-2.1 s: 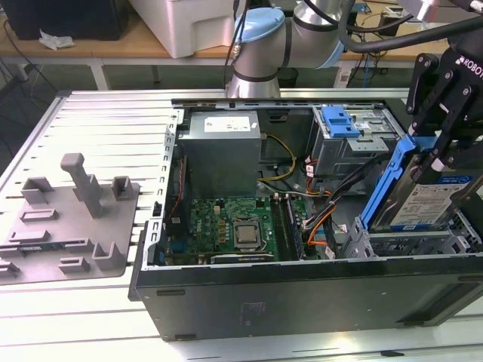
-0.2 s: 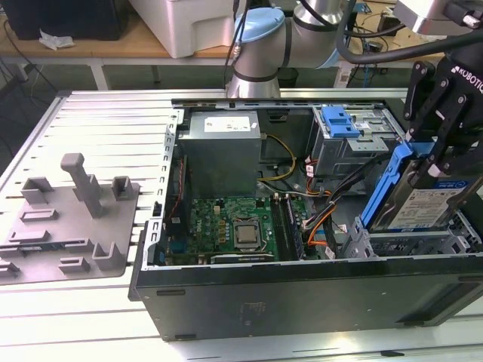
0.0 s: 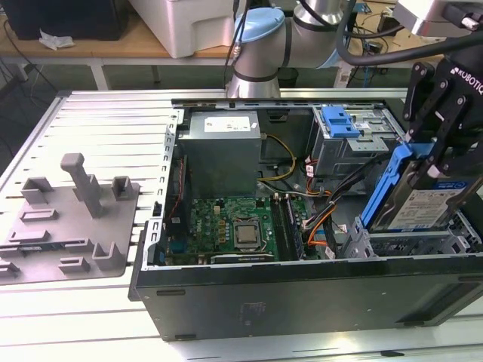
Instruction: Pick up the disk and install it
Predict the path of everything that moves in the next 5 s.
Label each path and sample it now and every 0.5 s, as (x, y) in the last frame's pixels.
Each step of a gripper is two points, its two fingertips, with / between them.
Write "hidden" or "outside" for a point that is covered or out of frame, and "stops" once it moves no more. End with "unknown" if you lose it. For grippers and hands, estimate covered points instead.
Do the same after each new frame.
hard disk in blue caddy: (420, 194) (419, 195) (419, 197) (418, 198) (417, 198) (417, 199) (416, 200) (412, 207) (394, 238) (391, 244) (391, 244)
gripper: (409, 165)/(420, 183) (408, 166)/(420, 184) (407, 167)/(419, 185) (407, 168)/(418, 186) (406, 169)/(417, 187) (405, 170)/(417, 188) (405, 171)/(416, 189) (405, 171)/(416, 189) (402, 164)/(421, 194) stops

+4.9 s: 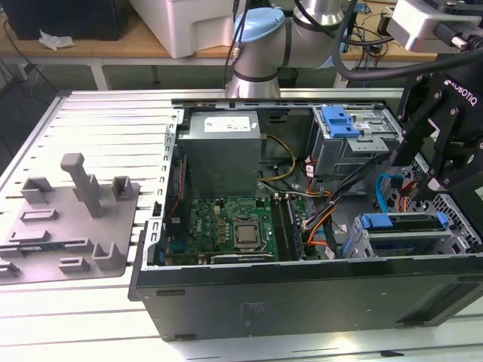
gripper: (402, 164)/(421, 194) (402, 164)/(421, 195) (402, 165)/(421, 195) (404, 165)/(424, 193) (418, 169)/(440, 194) (421, 167)/(444, 191) (427, 165)/(449, 188) (430, 168)/(446, 186) (431, 168)/(446, 186) (428, 170)/(441, 188) (425, 169)/(437, 185)

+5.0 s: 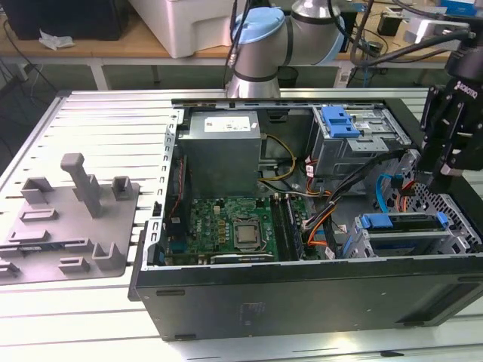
gripper: (425, 169)/(437, 185) (423, 165)/(435, 179) (421, 161)/(434, 173) (425, 159)/(439, 168) (427, 155)/(441, 163) (424, 159)/(435, 166) (422, 159)/(433, 165) (421, 157)/(432, 162) (422, 158)/(435, 163) (421, 159)/(433, 164) (413, 157)/(426, 162)

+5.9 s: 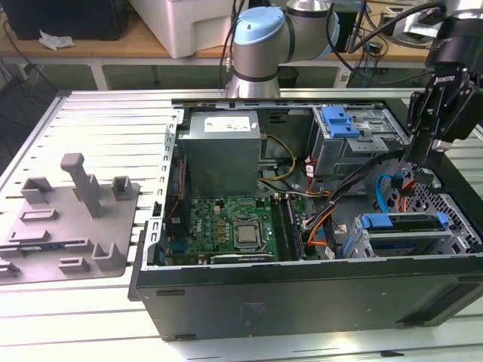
gripper: (415, 161)/(429, 166) (416, 163)/(430, 168) (417, 164)/(430, 169) (417, 164)/(430, 169) (417, 164)/(430, 169) (419, 167)/(433, 172) stops

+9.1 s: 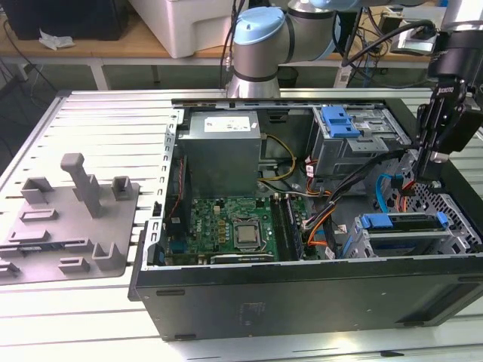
gripper: (424, 174)/(430, 177) (423, 175)/(429, 178) (423, 175)/(429, 178) (425, 176)/(427, 177) (425, 176)/(427, 177) (421, 176)/(423, 177) (416, 174)/(417, 175) (416, 173)/(418, 174) stops

